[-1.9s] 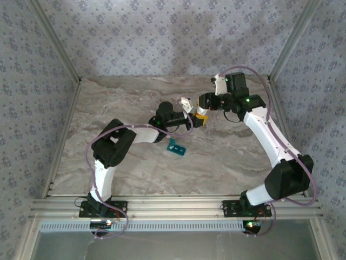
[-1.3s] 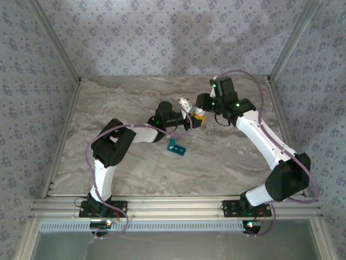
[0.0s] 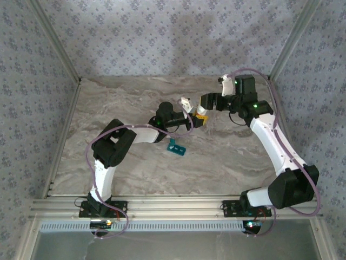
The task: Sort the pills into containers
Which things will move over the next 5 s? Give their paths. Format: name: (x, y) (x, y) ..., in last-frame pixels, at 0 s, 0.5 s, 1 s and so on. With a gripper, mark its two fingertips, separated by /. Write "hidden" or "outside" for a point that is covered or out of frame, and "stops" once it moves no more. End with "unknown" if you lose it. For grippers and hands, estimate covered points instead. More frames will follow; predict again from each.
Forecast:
robot's right gripper: (201, 100)/(213, 100) (202, 102)/(212, 100) (201, 102)/(210, 100) (199, 103)/(206, 102) (198, 103)/(204, 103) (199, 103)/(207, 104) (203, 95)/(214, 97) (203, 100)/(212, 98) (202, 102)/(209, 99) (200, 104)/(206, 102) (199, 105)/(204, 104)

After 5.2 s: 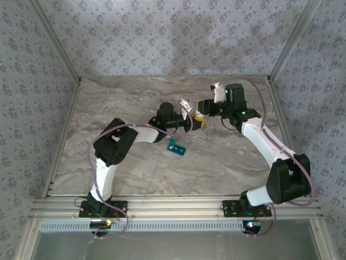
robot's right gripper: (197, 105)/(203, 105) (198, 104)/(206, 104) (204, 102)/(214, 101) (201, 105)/(209, 103) (200, 105)/(207, 103) (199, 106)/(206, 104) (201, 106)/(208, 104) (200, 107)/(207, 105) (203, 107)/(209, 105) (205, 103)/(213, 102) (200, 102)/(208, 101)

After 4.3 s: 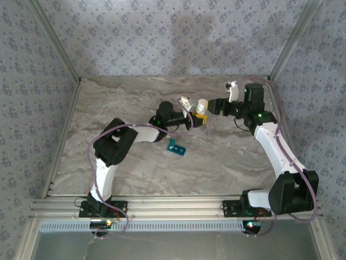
robot's right gripper: (206, 103)/(214, 102) (202, 101)/(210, 100) (199, 103)/(206, 102) (199, 103)/(207, 102) (197, 107)/(204, 105) (203, 105)/(212, 103) (204, 105)/(214, 102) (199, 107)/(208, 104) (200, 104)/(205, 102) (204, 103)/(208, 103) (203, 103)/(211, 103)

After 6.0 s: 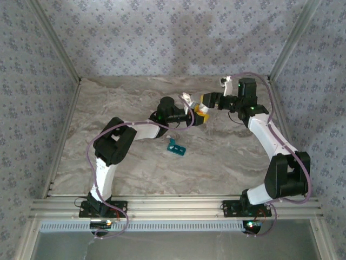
white pill bottle with orange label: (204, 106) (204, 106) (204, 106) (203, 107) (205, 108) (211, 114) (218, 121) (219, 128) (219, 129) hidden hidden
robot's left gripper: (206, 110)/(208, 116) (206, 110)/(208, 116) (206, 110)/(208, 116) (205, 112)/(208, 117) (204, 110)/(208, 119) (192, 108)/(201, 121) (178, 102)/(192, 112) (168, 103)/(185, 110) (163, 103)/(180, 110) (150, 99)/(170, 101) (146, 107)/(162, 110)
robot's right gripper: (201, 98)/(209, 98) (201, 98)/(207, 98) (201, 98)/(206, 98) (199, 99)/(205, 100) (202, 99)/(207, 100) (210, 103)/(216, 104) (217, 112)/(223, 112) (217, 119)/(223, 120) (217, 120)/(228, 122) (214, 108)/(226, 110) (191, 123)/(202, 122)

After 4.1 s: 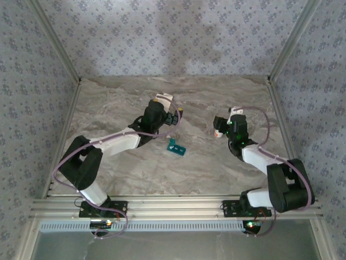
robot's left gripper: (161, 102)/(179, 109) (146, 99)/(166, 101) (149, 107)/(161, 110) (164, 119)/(164, 119) (168, 122)/(168, 122) (173, 127)/(173, 127) (175, 133)/(175, 133) (173, 138)/(173, 138) (172, 141)/(172, 141) (171, 146)/(171, 146) (171, 146)/(171, 147)
robot's right gripper: (218, 117)/(229, 119) (211, 109)/(222, 110) (188, 129)/(199, 128) (182, 145)/(193, 144) (182, 150)/(193, 148) stops

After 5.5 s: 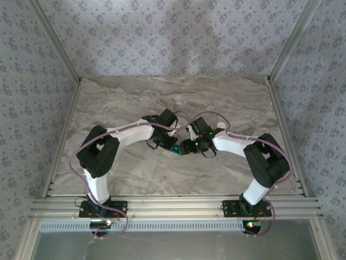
robot's left gripper: (171, 147)/(171, 147) (171, 147)/(171, 147) (171, 147)/(171, 147) (171, 149)/(171, 149) (171, 151)/(171, 151) (170, 152)/(170, 152) (167, 147)/(167, 147) (153, 126)/(156, 127) (119, 106)/(139, 108) (95, 110)/(115, 110) (99, 127)/(118, 126)
robot's right gripper: (183, 150)/(193, 148) (183, 150)/(193, 148) (183, 150)/(193, 148) (183, 150)/(193, 148) (183, 149)/(193, 148) (183, 148)/(193, 147) (183, 147)/(193, 146) (183, 133)/(194, 133) (207, 101)/(219, 104) (243, 98)/(260, 107) (242, 122)/(261, 127)

